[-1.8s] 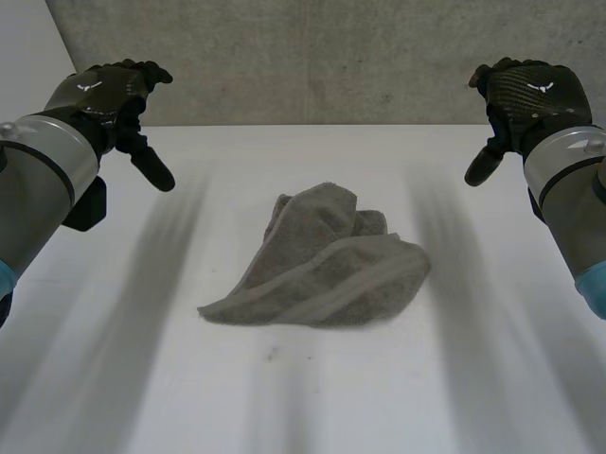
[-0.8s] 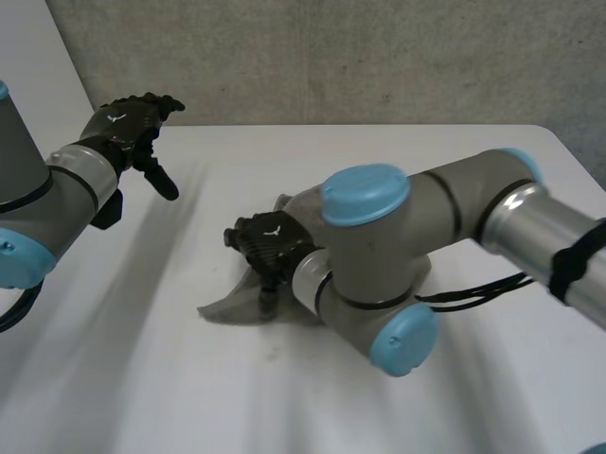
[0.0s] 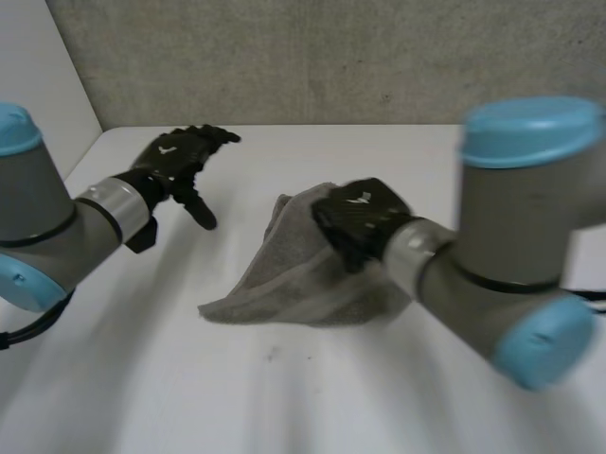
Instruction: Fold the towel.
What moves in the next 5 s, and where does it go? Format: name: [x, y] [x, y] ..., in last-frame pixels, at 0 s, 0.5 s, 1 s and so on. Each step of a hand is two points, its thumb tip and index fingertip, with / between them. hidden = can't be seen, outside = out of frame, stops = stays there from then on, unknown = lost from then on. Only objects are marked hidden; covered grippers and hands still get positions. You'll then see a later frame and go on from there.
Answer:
grey towel: [324, 266] [324, 266] [324, 266] [324, 266] [326, 264] [339, 257] [352, 256] [359, 261] [314, 215] [251, 186] [253, 291]
left hand: [211, 225]/[239, 139] [264, 302]/[305, 237] [218, 249]/[251, 173] [181, 206]/[208, 121] [187, 210]/[214, 124] [206, 229]/[238, 143] [257, 239]/[295, 156] [324, 239]/[357, 186] [297, 191]/[308, 169] [237, 171]/[243, 122] [239, 316]/[252, 218]
right hand: [353, 267]/[327, 235] [440, 341]/[397, 260] [336, 340]/[297, 271] [250, 335]/[219, 282] [266, 315]/[247, 285] [384, 282]/[360, 251] [465, 277]/[439, 243] [472, 302]/[448, 267] [457, 241]/[437, 214] [440, 183]/[421, 156] [409, 284]/[379, 225]

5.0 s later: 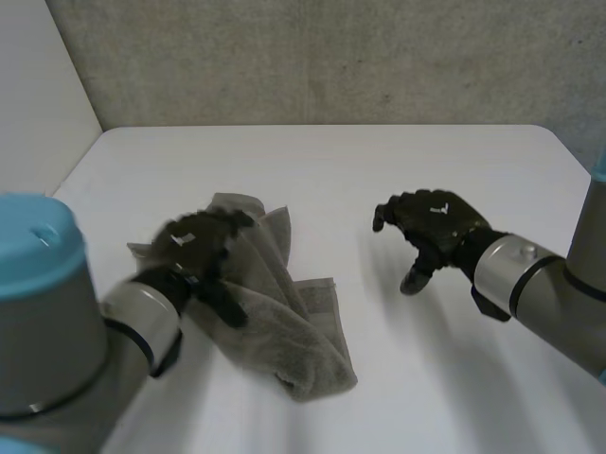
grey towel: [253, 295] [253, 295] [253, 293] [267, 103] [309, 184] [331, 250] [327, 254] [325, 254] [324, 251] [301, 172] [318, 185]
left hand: [240, 322]/[252, 222] [152, 310]/[174, 248] [136, 270]/[147, 252] outside [180, 278]/[187, 266] [169, 262]/[176, 251] [143, 253]/[148, 240] [133, 251]/[139, 239] [133, 252]/[138, 239] outside outside
right hand: [408, 288]/[377, 228] [358, 375]/[327, 300] [335, 363]/[316, 322] outside [402, 340]/[371, 307] [407, 345]/[358, 278] [393, 268]/[360, 227] [392, 279]/[365, 254] [390, 268]/[367, 257] outside outside

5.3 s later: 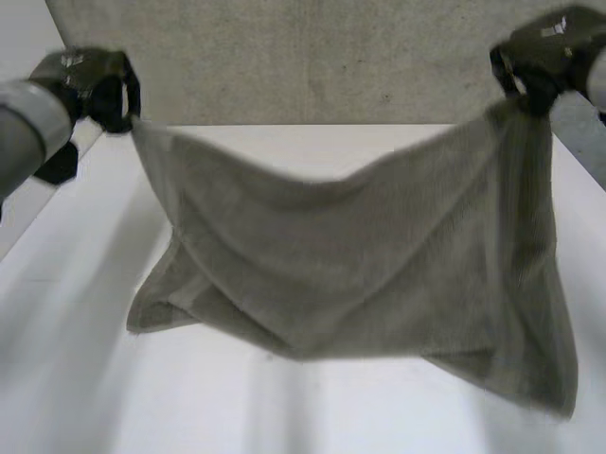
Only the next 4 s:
grey towel: [355, 257] [312, 111] [318, 211] [318, 219] [317, 221] stops
left hand: [126, 127]/[134, 113] outside [151, 253]/[157, 239] [135, 251]/[141, 238] [127, 249]/[132, 237] [119, 248]/[124, 236] stops
right hand: [534, 110]/[512, 94] outside [453, 291]/[430, 267] [463, 305]/[444, 279] [460, 314]/[444, 285] [456, 323]/[443, 291] [460, 317]/[446, 283] [464, 311]/[449, 276] [468, 305]/[453, 268]

